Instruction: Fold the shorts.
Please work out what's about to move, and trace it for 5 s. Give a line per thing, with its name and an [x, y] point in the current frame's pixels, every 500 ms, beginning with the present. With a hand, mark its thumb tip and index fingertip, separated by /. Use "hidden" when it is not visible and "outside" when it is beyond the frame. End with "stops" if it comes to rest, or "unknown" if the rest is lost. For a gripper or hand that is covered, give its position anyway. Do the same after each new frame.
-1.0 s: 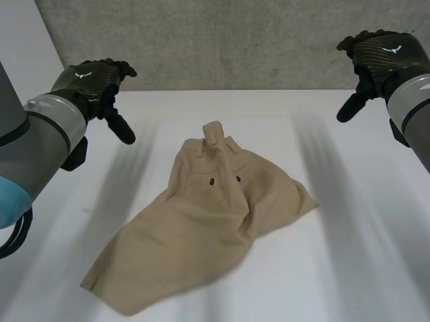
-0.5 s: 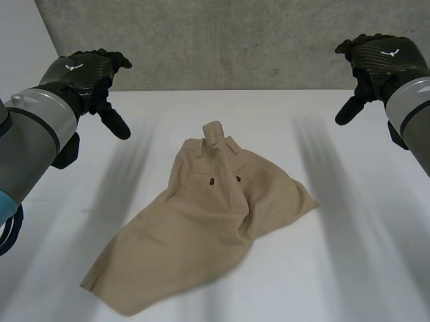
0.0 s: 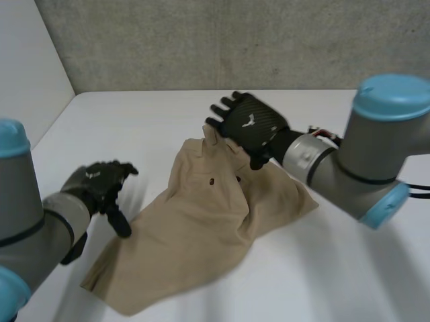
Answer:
khaki shorts: [199, 223] [201, 219] [223, 235] [233, 242] [231, 233] [222, 178] [213, 124] [224, 134] [241, 161] [254, 182] [256, 178]
left black robot hand: [126, 234]/[136, 172] [122, 250]/[130, 186] [123, 250]/[132, 189] [122, 255]/[129, 205] [120, 251]/[124, 215] [120, 190]/[122, 161] [120, 129]/[119, 108] [136, 122]/[138, 104] [157, 128]/[161, 114] [177, 131]/[183, 110] [190, 120]/[193, 68]
right black robot hand: [255, 166]/[207, 120] [247, 148]/[236, 135] [296, 183]/[270, 144] [300, 196]/[273, 160] [280, 189]/[261, 169] [281, 157]/[265, 137] [283, 125]/[269, 104] [298, 132]/[286, 113] [318, 150]/[306, 131] [334, 164]/[322, 140] [337, 164]/[323, 117]

